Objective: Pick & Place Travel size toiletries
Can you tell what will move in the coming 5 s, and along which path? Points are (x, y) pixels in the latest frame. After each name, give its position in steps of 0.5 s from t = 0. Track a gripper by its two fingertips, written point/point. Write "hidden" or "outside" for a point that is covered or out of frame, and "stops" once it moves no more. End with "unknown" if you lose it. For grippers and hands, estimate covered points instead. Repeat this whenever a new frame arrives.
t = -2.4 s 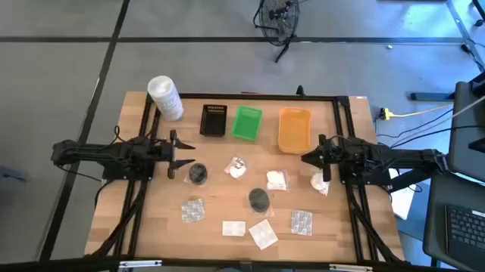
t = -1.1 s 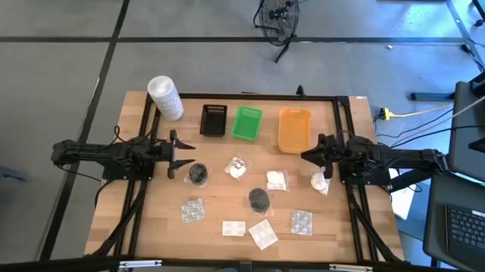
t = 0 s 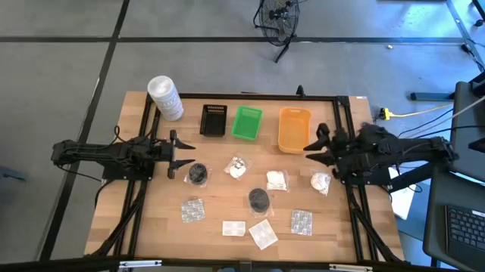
white cotton pad packet: (277, 181) (277, 181) (277, 181) (277, 181) (277, 181) (277, 181) (276, 181) (275, 181) (274, 174) (284, 147) (294, 120)
robot's right gripper: (305, 157)/(302, 151) (292, 173)/(292, 169) (287, 180)/(287, 175) (281, 180)/(280, 173) (279, 192)/(278, 182) (278, 189)/(278, 182) (278, 185)/(278, 183) (276, 188)/(276, 187) (275, 181)/(275, 179) (284, 148)/(285, 146) (295, 120)/(297, 119)

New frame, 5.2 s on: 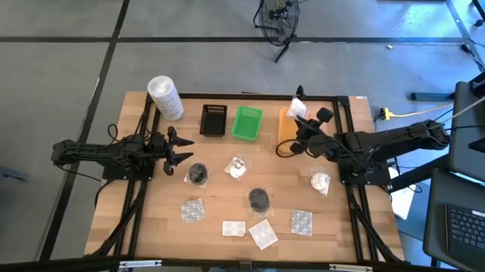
white cotton pad packet: (298, 110) (297, 118) (296, 125) (295, 130) hidden hidden (292, 136) stops
robot's left gripper: (194, 143)/(194, 153) (194, 143)/(194, 153) (194, 144)/(194, 153) (194, 144)/(194, 153) (194, 143)/(194, 153) (195, 143)/(194, 154) (194, 141)/(193, 153) (197, 138)/(198, 150) (201, 146)/(202, 158) (203, 173)/(201, 185) (200, 184)/(199, 195)
robot's right gripper: (296, 119)/(297, 117) (298, 125)/(299, 124) (297, 131)/(298, 130) (296, 136)/(297, 134) (296, 135)/(299, 130) (294, 135)/(299, 127) (293, 133)/(295, 128) (297, 139)/(298, 136) (301, 141)/(301, 141) stops

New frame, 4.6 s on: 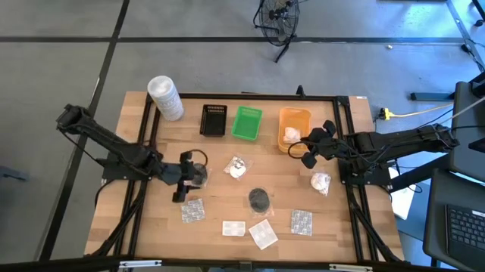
wrapped dark round sponge: (198, 174) (198, 174) (198, 174) (198, 174) (198, 174) (198, 173) (198, 172) (198, 171) (199, 168) (202, 151) (206, 125)
robot's left gripper: (202, 176)/(200, 188) (199, 184)/(198, 195) (198, 184)/(198, 195) (202, 183)/(202, 194) (203, 181)/(203, 190) (203, 183)/(203, 189) (202, 184)/(202, 187) (203, 183)/(203, 183) (205, 173)/(205, 173) (203, 149)/(203, 149) (198, 121)/(198, 121)

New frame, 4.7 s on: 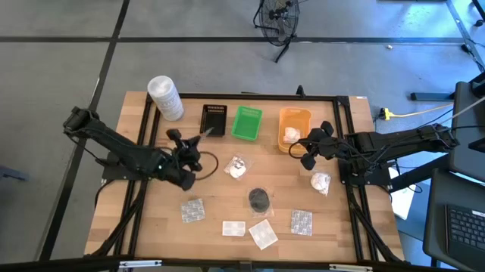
wrapped dark round sponge: (204, 135) (208, 118) (209, 110) (211, 113) (212, 115) (214, 118) (215, 121) stops
robot's left gripper: (200, 135)/(200, 135) (204, 116)/(204, 116) (208, 104)/(208, 104) (208, 102)/(208, 102) (213, 109)/(213, 109) (216, 112)/(216, 112) (216, 111)/(217, 112) (216, 103)/(219, 109) (217, 116)/(219, 122) (216, 147)/(217, 154) (206, 180)/(205, 187)
robot's right gripper: (298, 142)/(299, 141) (298, 142)/(299, 141) (298, 142)/(298, 142) (298, 142)/(298, 142) (297, 143)/(298, 142) (297, 143)/(298, 143) (296, 150)/(297, 149) (297, 157)/(297, 157) (299, 168)/(299, 168) (301, 177)/(301, 176) (300, 174)/(300, 174)

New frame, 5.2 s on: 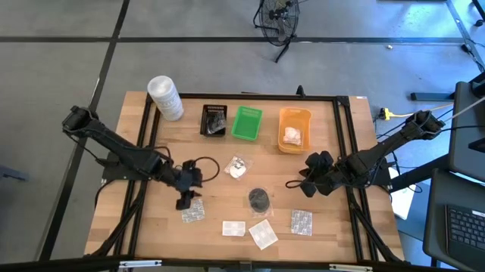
silver blister pack: (192, 211) (192, 211) (193, 210) (193, 209) (194, 208) (196, 204) (211, 170) (225, 139) (228, 114) (237, 114) (241, 118)
robot's left gripper: (202, 188)/(201, 196) (191, 200)/(190, 209) (189, 201)/(189, 210) (188, 199)/(189, 206) (189, 200)/(189, 202) (195, 197)/(195, 198) (209, 167)/(209, 167) (226, 135)/(226, 136) (228, 110)/(228, 111) (237, 111)/(237, 111) (242, 117)/(242, 118)

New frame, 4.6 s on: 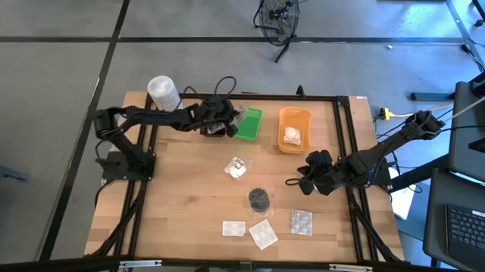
silver blister pack: (239, 116) (241, 119) (244, 123) (246, 126) stops
robot's left gripper: (238, 113)/(238, 113) (241, 118)/(242, 119) (241, 116)/(243, 120) (239, 115)/(242, 119) (224, 136)/(226, 142) (214, 160)/(214, 166) stops
robot's right gripper: (298, 170)/(298, 169) (298, 170)/(298, 169) (298, 170)/(298, 169) (298, 173)/(299, 172) (301, 174)/(301, 174) (315, 186)/(315, 186) (321, 192)/(322, 190) (324, 196)/(327, 188) (319, 191)/(321, 185) (318, 185)/(319, 184) (317, 186)/(317, 186)

